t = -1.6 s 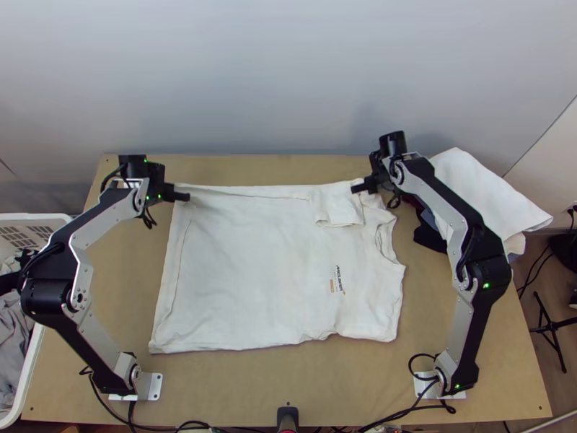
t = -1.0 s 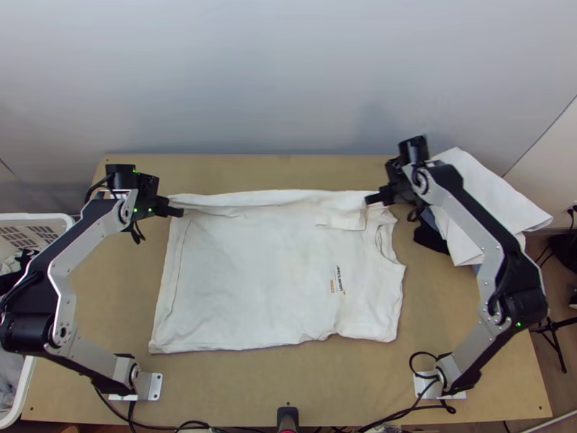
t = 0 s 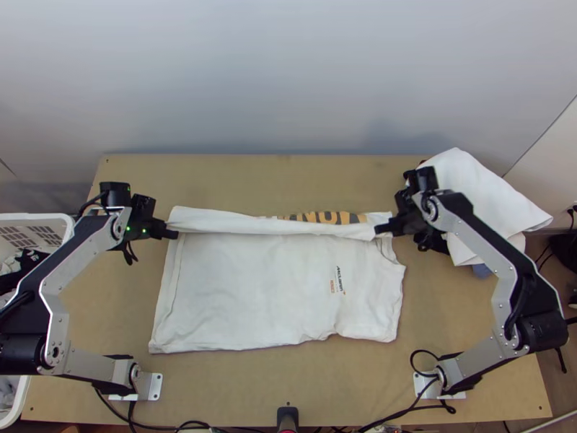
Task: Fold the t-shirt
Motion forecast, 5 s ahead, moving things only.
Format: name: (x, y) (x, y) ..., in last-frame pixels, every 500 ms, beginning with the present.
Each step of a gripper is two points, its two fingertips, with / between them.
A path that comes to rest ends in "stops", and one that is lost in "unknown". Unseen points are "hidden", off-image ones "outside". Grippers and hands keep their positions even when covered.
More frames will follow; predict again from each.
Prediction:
robot's left gripper: (164, 226)/(164, 226) (159, 234)/(180, 241) (143, 225)/(170, 236) (172, 262)/(189, 289) (196, 313)/(199, 347) (194, 325)/(194, 359) (192, 321)/(193, 354) (189, 319)/(192, 351) (187, 327)/(189, 348) (189, 333)/(189, 333) (184, 309)/(184, 309)
robot's right gripper: (392, 228)/(392, 228) (384, 237)/(396, 234) (384, 236)/(413, 227) (380, 284)/(407, 267) (381, 324)/(403, 299) (385, 348)/(401, 318) (381, 348)/(394, 320) (376, 340)/(387, 318) (376, 334)/(384, 320) (379, 324)/(380, 323) (380, 314)/(381, 314)

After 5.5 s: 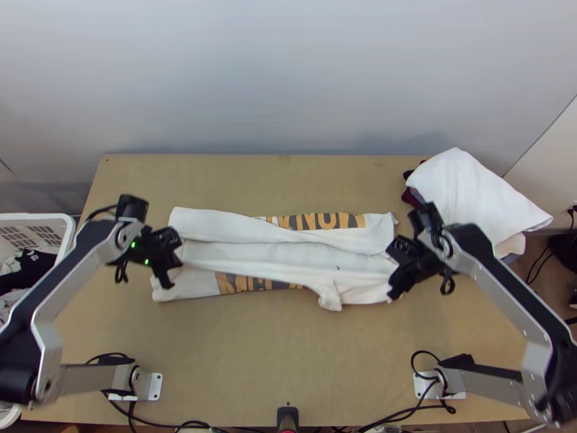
white printed t-shirt: (279, 256) (282, 249) stops
robot's left gripper: (179, 269)/(179, 269) (186, 242)/(186, 242) (187, 236)/(187, 236) (170, 210)/(185, 231) (140, 194)/(160, 213) (142, 212)/(165, 222) (150, 227)/(173, 231) (153, 236)/(176, 237) (155, 242)/(177, 241) (161, 239)/(182, 237) (165, 238)/(186, 236)
robot's right gripper: (389, 288)/(390, 287) (389, 251)/(389, 251) (384, 234)/(385, 233) (380, 240)/(399, 226) (389, 234)/(409, 219) (402, 226)/(424, 212) (395, 235)/(418, 221) (376, 234)/(378, 233) (359, 239)/(359, 239) (356, 238)/(356, 238) (354, 238)/(355, 238)

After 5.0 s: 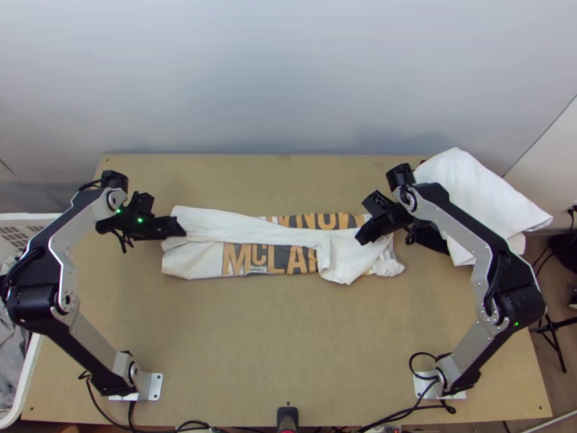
white printed t-shirt: (282, 244) (282, 244) (283, 245) (284, 245) (280, 245) (266, 246) (252, 246) (271, 243) (293, 241) (304, 242) (308, 241)
robot's left gripper: (165, 238)/(186, 236) (173, 243)/(192, 239) (183, 247)/(200, 243) (195, 247)/(198, 247) (198, 241)/(199, 241) (175, 241)/(176, 240) (160, 242)/(161, 242) (213, 229)/(214, 229) (277, 226)/(278, 226) (324, 233)/(326, 234) (328, 226)/(342, 231)
robot's right gripper: (354, 238)/(355, 238) (351, 244)/(351, 244) (349, 247)/(349, 247) (350, 247)/(350, 247) (351, 243)/(351, 243) (359, 234)/(359, 234) (362, 236)/(362, 236) (365, 238)/(365, 238) (377, 244)/(377, 244) (392, 255)/(392, 255) (393, 259)/(393, 259)

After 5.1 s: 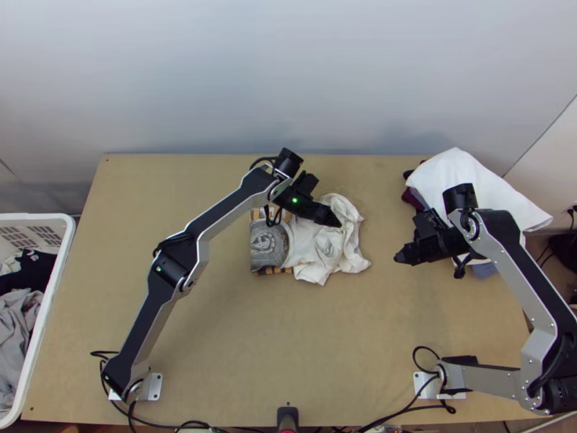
robot's left gripper: (328, 224)/(342, 229) (321, 217)/(334, 224) (281, 224)/(282, 224) (271, 236)/(271, 236) (271, 244)/(271, 244) (266, 244)/(266, 244) (265, 247)/(265, 247) (259, 226)/(275, 239) (232, 214)/(250, 224) (216, 222)/(234, 231) (210, 231)/(228, 240)
robot's right gripper: (393, 260)/(393, 260) (393, 256)/(394, 256) (370, 251)/(370, 251) (335, 221)/(335, 221) (308, 240)/(308, 240) (339, 248)/(339, 248) (376, 243)/(381, 240) (364, 238)/(384, 228) (347, 231)/(366, 226) (337, 235)/(356, 231) (339, 235)/(360, 229)

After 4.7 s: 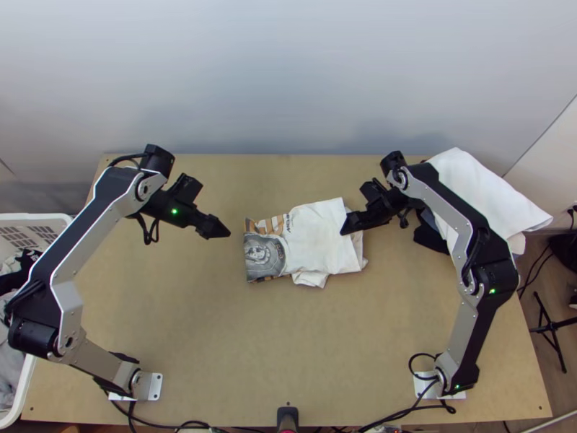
white printed t-shirt: (307, 243) (307, 243) (307, 243) (298, 245) (291, 246) (310, 223) (364, 171) (432, 142) (473, 150) (479, 169) (478, 180)
robot's left gripper: (213, 226)/(231, 236) (209, 233)/(227, 243) (200, 243)/(218, 252) (194, 249)/(213, 258) (190, 255)/(208, 263) (188, 254)/(206, 262) (186, 256)/(205, 263) (187, 260)/(206, 267) (188, 263)/(207, 271) stops
robot's right gripper: (337, 236)/(357, 231) (338, 237)/(358, 231) (327, 238)/(346, 235) (317, 242)/(334, 241) (312, 246)/(315, 245) (313, 223)/(315, 223) (360, 165)/(362, 165) (432, 131)/(435, 132) (482, 135)/(484, 136) (495, 172)/(497, 174) (498, 212)/(502, 217)

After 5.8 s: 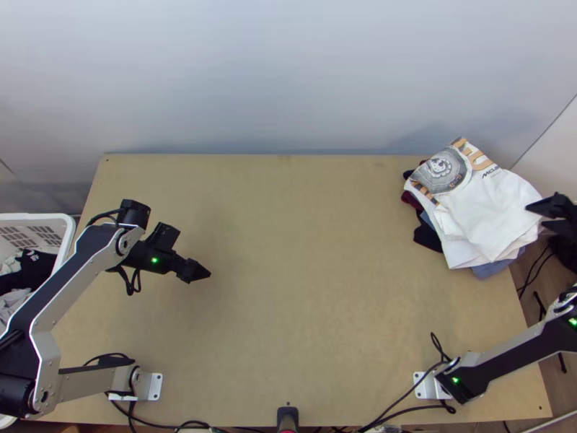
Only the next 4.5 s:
robot's left gripper: (192, 268)/(211, 277) (189, 261)/(209, 269) (162, 249)/(189, 256) (154, 241)/(183, 251) (151, 239)/(182, 252) (138, 248)/(173, 262) (140, 254)/(173, 267) (144, 258)/(177, 271) (147, 259)/(179, 272) (150, 259)/(182, 273)
robot's right gripper: (519, 206)/(537, 223) (546, 198)/(573, 212) (486, 220)/(523, 222) (436, 237)/(476, 235) (439, 246)/(484, 242) (445, 249)/(493, 246) (427, 256)/(470, 252) (425, 259)/(465, 257) stops

